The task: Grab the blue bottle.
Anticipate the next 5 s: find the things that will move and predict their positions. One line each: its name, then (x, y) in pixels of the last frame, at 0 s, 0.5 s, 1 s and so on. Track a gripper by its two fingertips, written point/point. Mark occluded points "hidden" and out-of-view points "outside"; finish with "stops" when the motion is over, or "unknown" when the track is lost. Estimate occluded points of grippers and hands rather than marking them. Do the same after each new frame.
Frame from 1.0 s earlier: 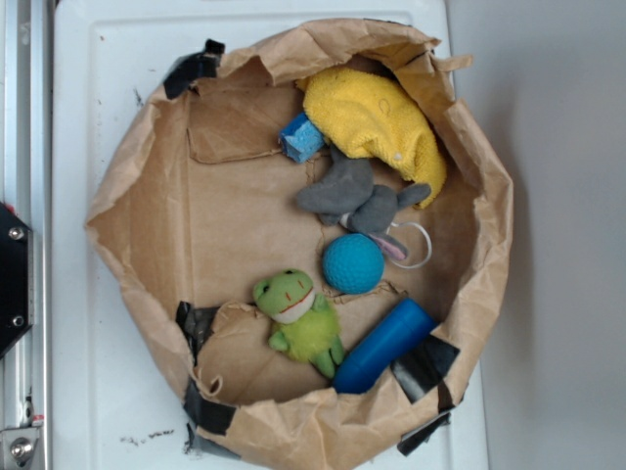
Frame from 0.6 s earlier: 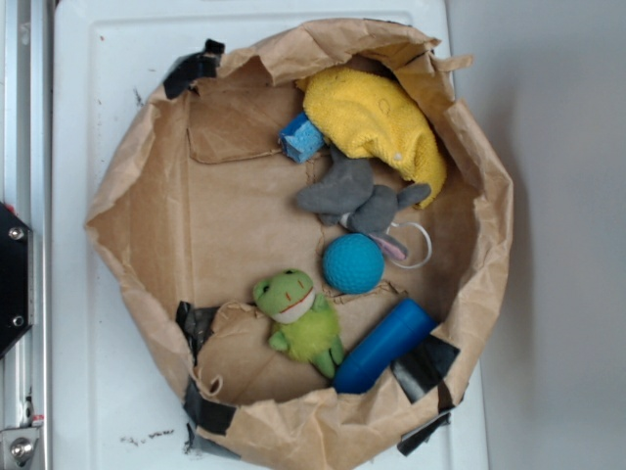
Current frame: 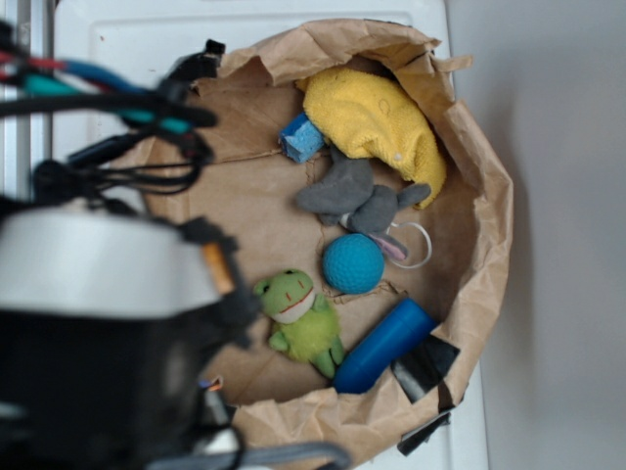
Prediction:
black robot gripper: (127, 269)/(152, 362) (328, 211)/(362, 295) (333, 211)/(364, 279) (344, 224)/(374, 289) (344, 225)/(374, 291) (329, 247)/(358, 310) (335, 249)/(366, 310) (346, 271)/(378, 329) (360, 305)/(393, 360) (366, 315)/(400, 368) (370, 315)/(403, 366)

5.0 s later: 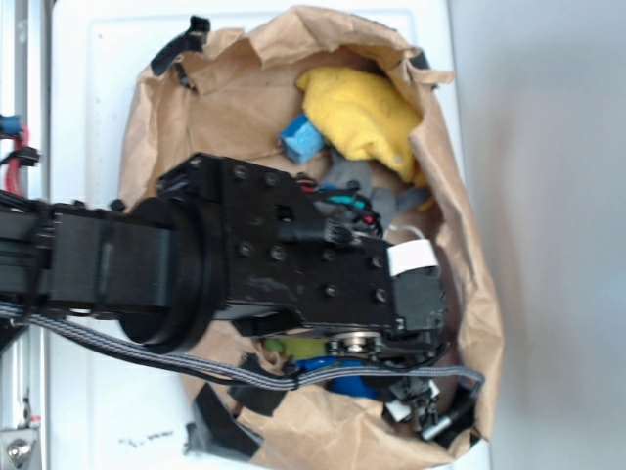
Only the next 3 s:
blue plastic bottle: (378, 352) (360, 352) (338, 355) (335, 358) (331, 358) (314, 318) (311, 282)
green plush frog: (297, 321) (293, 323) (280, 326) (275, 327) (272, 327) (273, 316) (290, 308)
black robot gripper: (370, 315)/(403, 366) (366, 316)/(395, 353) (349, 319)/(378, 355) (348, 321)/(376, 357) (344, 320)/(373, 357) (334, 277)/(361, 317) (336, 236)/(364, 282)

